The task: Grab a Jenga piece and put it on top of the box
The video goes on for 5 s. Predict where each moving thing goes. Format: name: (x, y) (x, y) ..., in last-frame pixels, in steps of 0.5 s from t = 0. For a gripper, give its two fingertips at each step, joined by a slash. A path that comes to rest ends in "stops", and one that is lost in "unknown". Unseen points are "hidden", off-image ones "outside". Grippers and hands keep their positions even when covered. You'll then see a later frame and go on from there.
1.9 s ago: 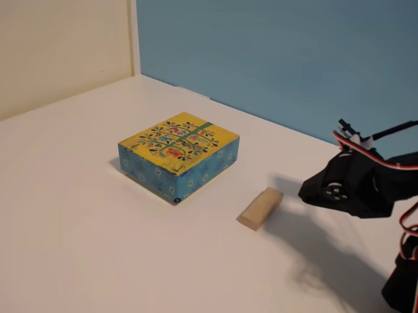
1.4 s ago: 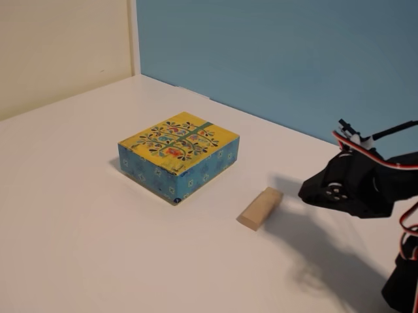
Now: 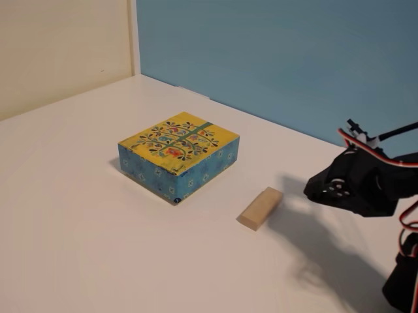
gripper: (308, 197)/(308, 197) (307, 201)/(306, 200) (303, 179)/(296, 173) (295, 186)/(276, 173) (285, 200)/(253, 187) (284, 220)/(251, 214) (275, 222)/(243, 217) (262, 197)/(231, 187) (266, 193)/(238, 182) (268, 194)/(239, 182) (281, 189)/(251, 177)

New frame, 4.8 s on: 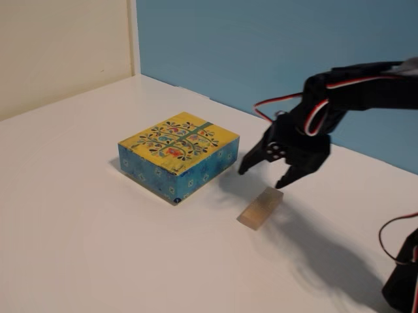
wooden Jenga block: (261, 208) (261, 208) (261, 208) (261, 208) (261, 208) (265, 209) (270, 211) (265, 197) (254, 161) (238, 128) (215, 128)
gripper: (273, 187)/(244, 175) (290, 196)/(260, 185) (284, 205)/(249, 193) (275, 209)/(238, 198) (274, 215)/(239, 206) (276, 208)/(255, 201) (276, 209)/(264, 205) (270, 202)/(258, 197) (259, 159)/(248, 151) (245, 124)/(234, 113) (218, 125)/(206, 116)

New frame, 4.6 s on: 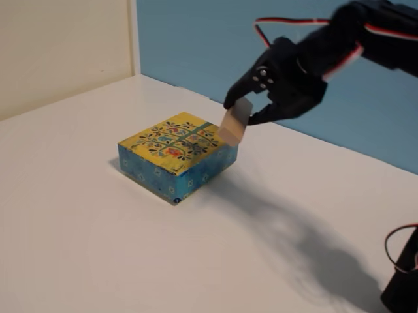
wooden Jenga block: (235, 121) (210, 129) (196, 130) (195, 128) (194, 132) (191, 140) (188, 145) stops
gripper: (241, 121)/(229, 111) (213, 130)/(201, 121) (202, 133)/(189, 126) (202, 128)/(190, 122) (203, 134)/(191, 128) (202, 136)/(176, 123) (208, 136)/(180, 121) (231, 104)/(205, 88) (248, 97)/(217, 78) (269, 159)/(243, 140) (291, 192)/(271, 172)

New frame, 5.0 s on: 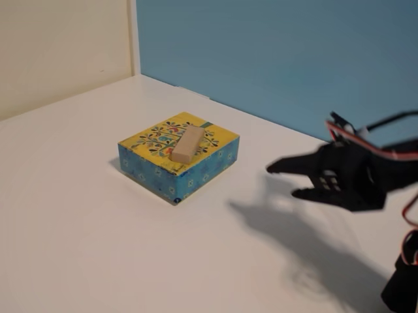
gripper: (291, 192)/(271, 172) (297, 201)/(282, 186) (296, 201)/(282, 188) (297, 202)/(283, 189) (297, 202)/(284, 190) (297, 202)/(286, 192) (298, 202)/(287, 192) (298, 202)/(287, 192) (298, 202)/(287, 192) (299, 201)/(288, 191) (300, 201)/(300, 201)

